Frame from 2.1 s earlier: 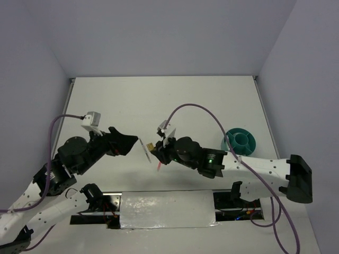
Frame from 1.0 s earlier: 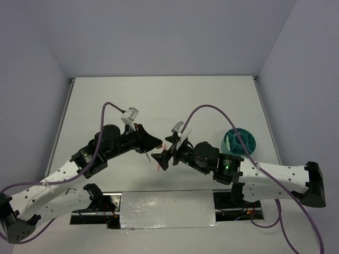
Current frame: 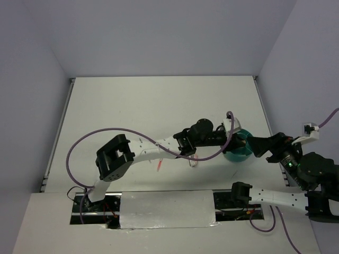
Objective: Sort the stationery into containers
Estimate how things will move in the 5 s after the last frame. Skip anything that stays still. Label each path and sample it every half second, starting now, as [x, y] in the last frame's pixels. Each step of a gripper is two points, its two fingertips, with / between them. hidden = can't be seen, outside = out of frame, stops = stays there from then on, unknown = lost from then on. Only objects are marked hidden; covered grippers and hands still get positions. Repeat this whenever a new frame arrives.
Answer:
yellow eraser: [243, 142] hidden hidden hidden hidden [243, 150] hidden hidden hidden [243, 150] [243, 150]
robot's left gripper: [243, 140]/[244, 143] [249, 145]/[249, 148] [249, 146]/[249, 148] [247, 146]/[247, 148] [245, 144]/[247, 153] [238, 145]/[240, 154] [172, 103]/[188, 111] [108, 121]/[128, 116] [79, 133]/[101, 127] [84, 135]/[105, 131] [87, 133]/[108, 130]
robot's right gripper: [248, 136]/[262, 138] [246, 136]/[262, 138] [245, 137]/[262, 138] [243, 138]/[260, 138] [243, 137]/[260, 138] [243, 136]/[259, 136] [227, 135]/[241, 129] [181, 127]/[201, 123] [141, 155]/[154, 148] [140, 156]/[146, 153] [141, 150]/[146, 147]

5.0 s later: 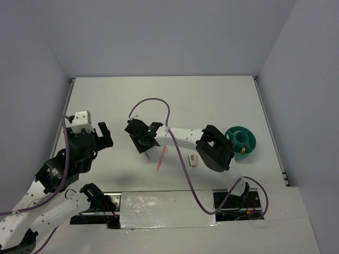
grey pen: [145, 150] [144, 150] [144, 150] [141, 158] [157, 149] [189, 133] [204, 140] [205, 144] [204, 144] [203, 145] [194, 150]
robot's left gripper: [87, 133]/[108, 130] [87, 133]/[109, 130] [87, 133]/[109, 130] [83, 134]/[104, 130] [78, 138]/[97, 130] [129, 152]/[146, 146] [143, 157]/[158, 150] [145, 154]/[157, 147] [143, 156]/[153, 151] [148, 152]/[149, 151] [149, 149]/[149, 149]
robot's right gripper: [141, 150]/[146, 147] [141, 150]/[145, 148] [142, 152]/[145, 151] [139, 159]/[139, 159] [137, 146]/[137, 146] [199, 132]/[199, 132] [205, 141]/[205, 141] [205, 143]/[205, 143] [204, 144]/[204, 144] [205, 143]/[205, 143] [195, 152]/[195, 152]

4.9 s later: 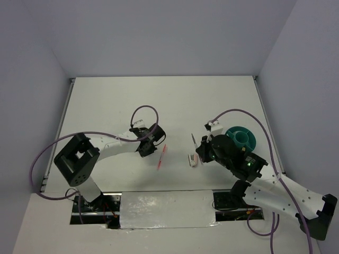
grey pen: [197, 149] [180, 156] [165, 160] [164, 158] [163, 155] [165, 152] [164, 150] [163, 148] [162, 146] [162, 148] [162, 150]
clear pen cap: hidden [153, 124] [157, 126] [157, 128] [156, 131] [158, 132] [159, 133] [158, 132] [157, 129] [159, 131] [158, 134]
robot's left gripper: [148, 152]/[148, 152] [151, 123]/[151, 123] [155, 128]/[155, 128] [155, 131]/[155, 131] [156, 131]/[156, 131] [158, 133]/[158, 133] [158, 133]/[158, 133] [159, 134]/[161, 138] [162, 137]/[162, 138] [163, 140]/[163, 141] [160, 135]/[163, 144]
robot's right gripper: [198, 149]/[198, 149] [180, 157]/[180, 157] [164, 160]/[164, 160] [164, 155]/[164, 155] [164, 154]/[164, 154] [165, 152]/[165, 152] [164, 149]/[164, 149] [163, 148]/[163, 148] [162, 146]/[162, 146] [156, 148]/[158, 146] [156, 149]/[157, 148]

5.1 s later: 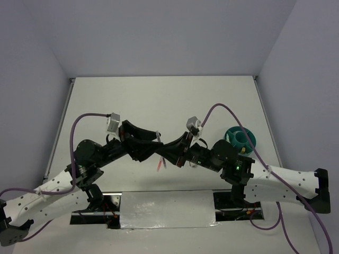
grey pen: [162, 150] [159, 153] [160, 151] [158, 142] [178, 131] [206, 120] [247, 116] [255, 124] [251, 127] [247, 131] [243, 134]
clear pen cap: [157, 134] hidden hidden hidden hidden [210, 108] [253, 109] [263, 117] [259, 120] hidden hidden
robot's left gripper: [160, 134]/[162, 143] [159, 129]/[161, 134] [161, 132]/[161, 133] [157, 122]/[157, 124] [154, 118]/[157, 121] [97, 116]/[109, 118] [113, 143]/[129, 149] [105, 145]/[119, 150] [103, 145]/[117, 151] [103, 145]/[117, 151] [100, 145]/[115, 149]
robot's right gripper: [156, 149]/[157, 148] [154, 152]/[154, 151] [155, 151]/[155, 150] [152, 139]/[152, 137] [152, 135]/[152, 134] [201, 119]/[202, 119] [248, 114]/[250, 114] [255, 121]/[256, 122] [249, 126]/[250, 127] [243, 123]/[252, 129] [247, 108]/[263, 120]

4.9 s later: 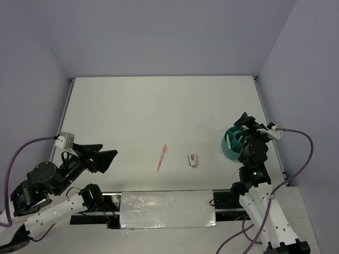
red pen: [162, 157] [162, 157] [162, 157] [162, 157] [161, 157] [150, 158] [127, 141] [117, 141] [121, 143] [121, 143] [139, 146]
clear pinkish pen cap: [166, 150] [166, 150] [166, 150] hidden hidden [166, 150] [166, 150] hidden hidden hidden [182, 122]
robot's left gripper: [102, 145]/[116, 150] [100, 145]/[116, 146] [136, 153]/[152, 158] [153, 155]/[163, 160] [159, 156]/[162, 158] [151, 158]/[151, 158] [132, 139]/[132, 139] [115, 141]/[115, 141] [122, 144]/[122, 144] [122, 144]/[122, 144] [137, 146]/[137, 146]
robot's right gripper: [245, 113]/[261, 123] [240, 109]/[258, 119] [225, 106]/[244, 110] [211, 117]/[229, 116] [210, 121]/[227, 117] [205, 120]/[222, 116] [178, 146]/[190, 137] [170, 154]/[175, 145] [171, 155]/[173, 148] [171, 152]/[171, 152] [178, 123]/[178, 123]

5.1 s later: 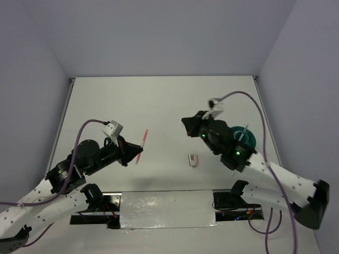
red pen: [142, 147] [167, 152] [168, 151] [167, 150] [166, 149] [166, 149] [164, 149] [163, 148] [163, 148] [162, 147] [161, 143]
clear pinkish pen cap: [182, 122] [182, 124] [174, 128] [175, 128] [175, 129] [171, 133] [168, 135] [165, 136] [164, 137] [164, 135] [161, 131]
robot's left gripper: [142, 148]/[142, 148] [167, 153]/[167, 153] [168, 152]/[168, 152] [167, 151]/[167, 151] [166, 150]/[166, 150] [166, 150]/[166, 150] [163, 150]/[163, 150] [161, 150]/[161, 150] [162, 150]/[162, 150] [160, 148]/[160, 148] [159, 145]/[159, 145]
robot's right gripper: [183, 119]/[183, 119] [185, 118]/[185, 118] [177, 123]/[177, 123] [178, 122]/[178, 122] [177, 124]/[177, 124] [173, 128]/[173, 128] [169, 131]/[169, 131] [165, 133]/[165, 133] [163, 139]/[164, 134] [162, 143]/[166, 133] [157, 146]/[161, 137]

